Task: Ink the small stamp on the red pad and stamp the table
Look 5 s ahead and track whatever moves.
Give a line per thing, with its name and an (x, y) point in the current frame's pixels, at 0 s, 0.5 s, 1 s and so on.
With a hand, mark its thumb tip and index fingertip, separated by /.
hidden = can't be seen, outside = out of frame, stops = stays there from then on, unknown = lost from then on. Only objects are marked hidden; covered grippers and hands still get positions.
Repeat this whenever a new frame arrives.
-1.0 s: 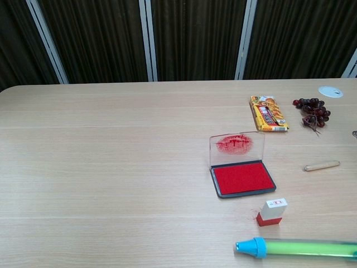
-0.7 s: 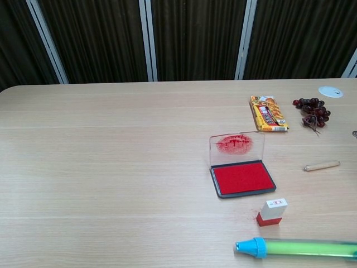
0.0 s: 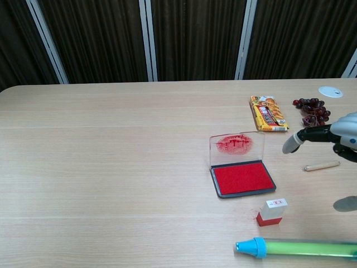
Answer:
small white stamp with red base: (272, 212) (272, 212) (272, 212) (271, 211) (269, 209) (268, 169) (258, 163) (254, 170) (264, 170) (287, 166) (301, 183)
right robot hand: (335, 205)/(285, 151) (308, 216)/(276, 184) (292, 221)/(269, 197) (285, 219)/(268, 200) (278, 210)/(268, 198) (274, 166)/(268, 156) (263, 160)/(257, 150) (257, 169)/(252, 158) (268, 168)/(262, 158) (294, 164)/(287, 154) (307, 181)/(300, 171)

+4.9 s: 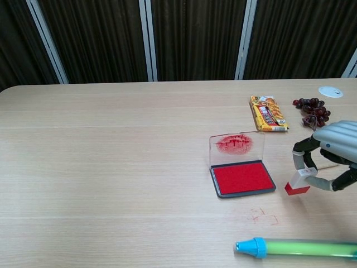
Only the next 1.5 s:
small white stamp with red base: (301, 181) (302, 190) (298, 192) (298, 192)
right robot hand: (307, 179)/(300, 170) (309, 188)/(302, 178) (312, 188)/(293, 170) outside

